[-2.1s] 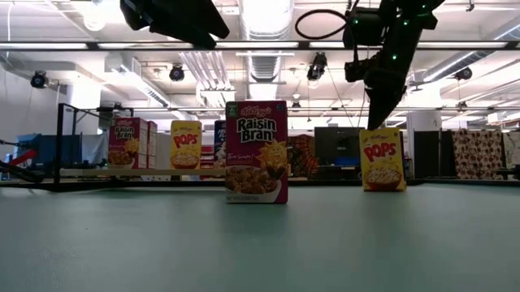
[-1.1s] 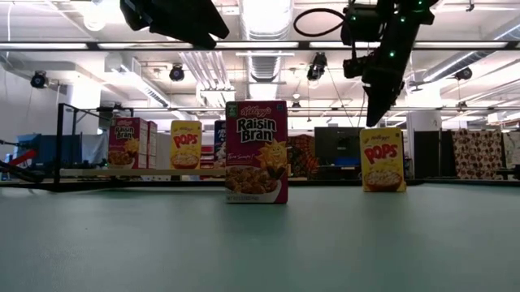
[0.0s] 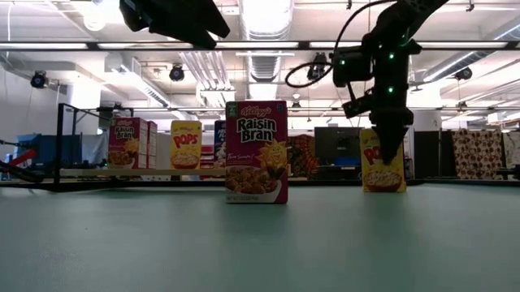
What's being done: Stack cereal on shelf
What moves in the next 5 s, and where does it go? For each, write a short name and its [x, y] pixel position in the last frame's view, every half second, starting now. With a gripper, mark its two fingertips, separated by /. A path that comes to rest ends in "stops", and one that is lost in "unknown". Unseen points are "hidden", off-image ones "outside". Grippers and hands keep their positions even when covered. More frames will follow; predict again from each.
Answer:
yellow Pops cereal box: [383, 160] [378, 149] [344, 121] [346, 130] [349, 143] [346, 157] [337, 168] [328, 179] stops
robot's left gripper: [214, 47]/[226, 35] [214, 47]/[226, 36] [211, 50]/[222, 37] [211, 51]/[222, 39] [211, 52]/[222, 39] [210, 53]/[221, 40] [208, 55]/[219, 42] stops
robot's right gripper: [379, 177]/[379, 173] [373, 166]/[373, 165] [341, 135]/[341, 137] [340, 141]/[339, 144] [350, 166]/[347, 169] [344, 150]/[341, 155] [351, 120]/[350, 121] [367, 128]/[371, 122] [378, 144]/[385, 137] [375, 144]/[381, 139] [368, 133]/[375, 130]

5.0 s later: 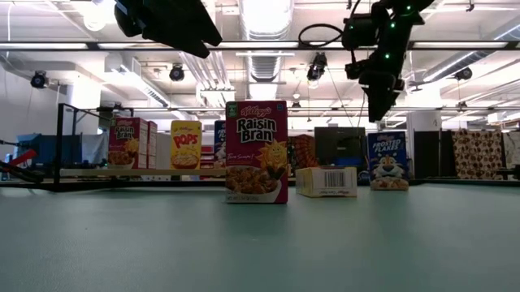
blue Frosted Flakes box: [388, 161] [388, 161] [388, 161] [387, 159] [384, 154] [388, 152] stops
robot's left gripper: [207, 55]/[218, 44] [207, 55]/[218, 44] [207, 55]/[218, 44] [207, 55]/[218, 44] [207, 55]/[218, 44] [207, 56]/[217, 45] [206, 57]/[216, 46] [214, 55]/[225, 49] [233, 76]/[238, 72] [260, 103]/[264, 106] [264, 114]/[267, 116]
robot's right gripper: [368, 133]/[375, 130] [373, 142]/[378, 140] [372, 159]/[376, 156] [374, 168]/[377, 169] [368, 162]/[371, 166] [381, 160]/[380, 163] [380, 152]/[376, 158] [373, 112]/[368, 127] [385, 98]/[382, 110] [407, 123]/[404, 134] [415, 132]/[411, 142]

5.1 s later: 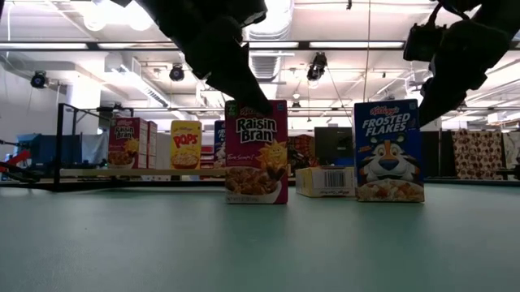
purple Raisin Bran box: [257, 152] [255, 150] [249, 148] [206, 137] [164, 125] [129, 117] [126, 125] [111, 131] [110, 131] [117, 131] [113, 135]
robot's left gripper: [263, 114]/[267, 117] [261, 122]/[262, 123] [248, 129]/[249, 129] [186, 116]/[182, 116] [147, 101]/[144, 102] [132, 93]/[133, 92] [126, 108]/[131, 108] [107, 113]/[116, 113] [99, 114]/[113, 113] [118, 110]/[125, 112] [113, 116]/[122, 119]
robot's right gripper: [415, 130]/[410, 140] [413, 140]/[410, 144] [417, 153]/[416, 157] stops

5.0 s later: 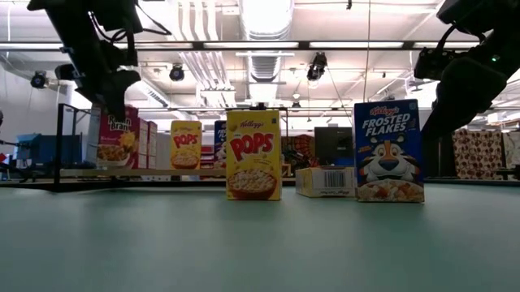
purple Raisin Bran box: [113, 135] [111, 139] [117, 139] [136, 140] [144, 150] [149, 157] [149, 157] [149, 157] [149, 157] [149, 157] [138, 149]
robot's left gripper: [113, 116]/[122, 119] [117, 117]/[127, 121] [122, 117]/[130, 120] [145, 122]/[149, 120] [158, 133]/[161, 131] [159, 125]/[163, 123] [143, 108]/[162, 100] [145, 112]/[156, 109] [135, 128]/[148, 126] [135, 133]/[143, 132] [127, 125]/[132, 125]

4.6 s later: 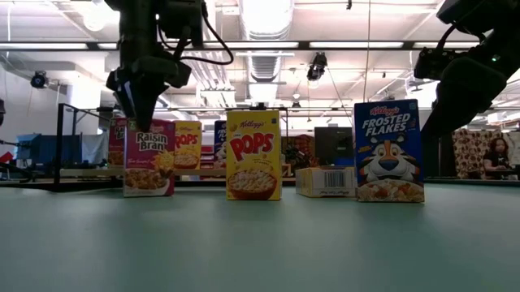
purple Raisin Bran box: [149, 157] [135, 146] [120, 135] [117, 136] [113, 137] stops
robot's left gripper: [136, 132]/[143, 132] [123, 120]/[128, 120] [111, 112]/[115, 114] [108, 113]/[112, 115] [109, 112]/[111, 116] [111, 110]/[109, 116] [114, 103]/[115, 110] [99, 98]/[113, 102] [101, 104]/[117, 107] [103, 105]/[123, 109] [99, 111]/[124, 117]

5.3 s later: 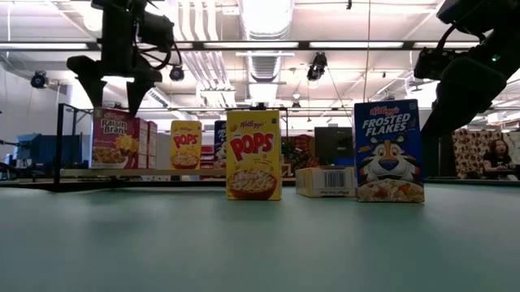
robot's left gripper: [99, 112]/[130, 116] [100, 109]/[136, 112] [101, 109]/[138, 112] [91, 96]/[136, 101] [90, 107]/[134, 113] [88, 116]/[132, 121] [93, 121]/[131, 125] [98, 121]/[133, 125] [100, 123]/[132, 128] [98, 123]/[129, 128] [95, 125]/[127, 130]

